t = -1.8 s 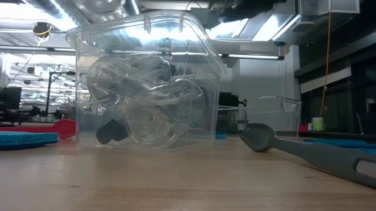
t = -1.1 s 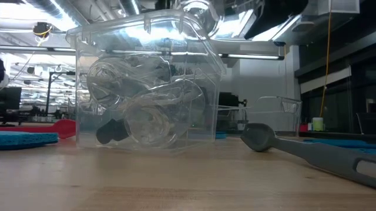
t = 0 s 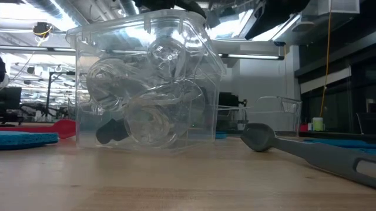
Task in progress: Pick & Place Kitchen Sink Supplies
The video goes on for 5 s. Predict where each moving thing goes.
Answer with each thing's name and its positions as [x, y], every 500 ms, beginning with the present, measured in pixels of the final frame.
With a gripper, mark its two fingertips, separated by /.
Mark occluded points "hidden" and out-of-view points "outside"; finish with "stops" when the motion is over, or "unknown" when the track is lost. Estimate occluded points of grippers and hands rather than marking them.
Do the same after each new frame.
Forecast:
clear plastic bottle: [173, 57] [172, 51] [171, 47] stops
robot's left gripper: [200, 23]/[203, 12] [190, 34]/[194, 13] [186, 23]/outside [184, 23]/outside [186, 10]/outside outside outside outside [90, 9]/outside [91, 9]/outside [86, 28]/[64, 13]
robot's right gripper: [250, 29]/[248, 30] [251, 30]/[250, 32] [256, 46]/[254, 47] [251, 42]/[251, 44] [251, 41]/[252, 45] [251, 42]/[252, 45] [248, 39]/[249, 43] [245, 38]/[247, 42] [238, 54]/[239, 57] [234, 63]/[235, 66] [238, 60]/[239, 64]

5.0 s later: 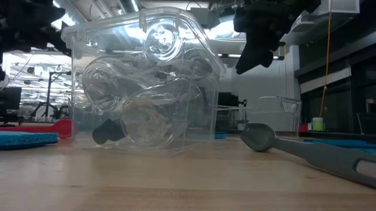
robot's left gripper: [86, 28]/[64, 13] [85, 40]/[63, 29] [93, 50]/[75, 40] [105, 60]/[100, 54] [106, 64]/[105, 61] stops
robot's right gripper: [238, 60]/[239, 64] [244, 53]/[242, 59] [256, 62]/[255, 67] [269, 69]/[269, 74] [284, 70]/[287, 75] [303, 65]/[303, 71] [289, 68]/[287, 70] [280, 70]/[275, 70] [279, 63]/[275, 67] [286, 97]/[280, 100] [314, 101]/[299, 106]

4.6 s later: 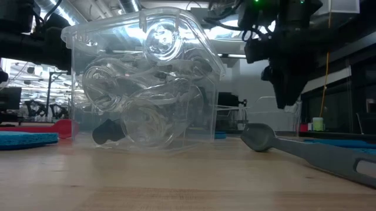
blue sponge: [344, 146] [346, 146] [347, 146] [345, 133] [330, 70] [320, 28] [302, 8] [274, 15] [258, 47] [258, 67] [260, 76]
robot's right gripper: [291, 97]/[283, 101] [322, 111]/[305, 115] [347, 148]/[325, 149] [350, 139]/[348, 139] [328, 59]/[327, 60] outside outside [286, 8]/[286, 8] [272, 35]/[272, 36] [270, 54]/[270, 54] [274, 61]/[274, 61]

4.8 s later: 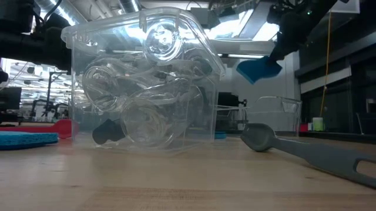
blue sponge: [258, 69] [261, 86] [263, 100] [264, 111] [266, 127] [266, 131] [266, 134] stops
robot's right gripper: [271, 56]/[271, 57] [272, 73]/[272, 73] [272, 94]/[272, 94] [272, 96]/[272, 96] [268, 95]/[269, 94] [265, 94]/[267, 92] [261, 79]/[263, 80] [247, 46]/[248, 54] [265, 29]/[255, 40] [318, 4]/[297, 26] outside/[281, 14]

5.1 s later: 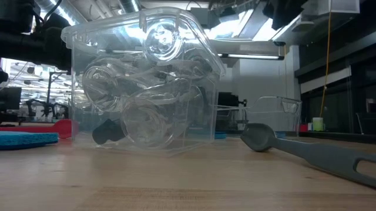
shallow clear plastic bin: [257, 118] [259, 118] [260, 119] [265, 119] [271, 120] [271, 120] [272, 120] [274, 121] [277, 121] stops
blue sponge: [266, 134] [268, 134] [270, 135] [272, 135] [274, 135] [274, 135] [275, 135] [279, 135] [285, 135] [288, 135] [289, 135]
robot's right gripper: outside/[276, 18] [266, 93]/[256, 87] [251, 119]/[248, 111] [257, 125]/[256, 117] [261, 127]/[259, 118] [235, 113]/[231, 106] [224, 122]/[219, 113] [217, 132]/[214, 122] [219, 133]/[217, 124] [219, 131]/[218, 128] [226, 137]/[226, 137]

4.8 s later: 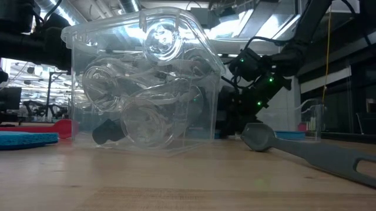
blue sponge: [207, 134] [221, 121] [234, 109] [246, 96] [258, 83] [265, 90] [267, 110] [266, 122] [263, 131] [263, 134] [263, 134]
robot's right gripper: [222, 133]/[222, 133] [235, 129]/[235, 129] [239, 91]/[239, 91] [251, 56]/[251, 56] [272, 69]/[272, 69] [278, 81]/[278, 81] [280, 100]/[280, 100] [279, 114]/[279, 114] [275, 115]/[272, 112] [272, 98]/[268, 91] [259, 62]/[259, 58]

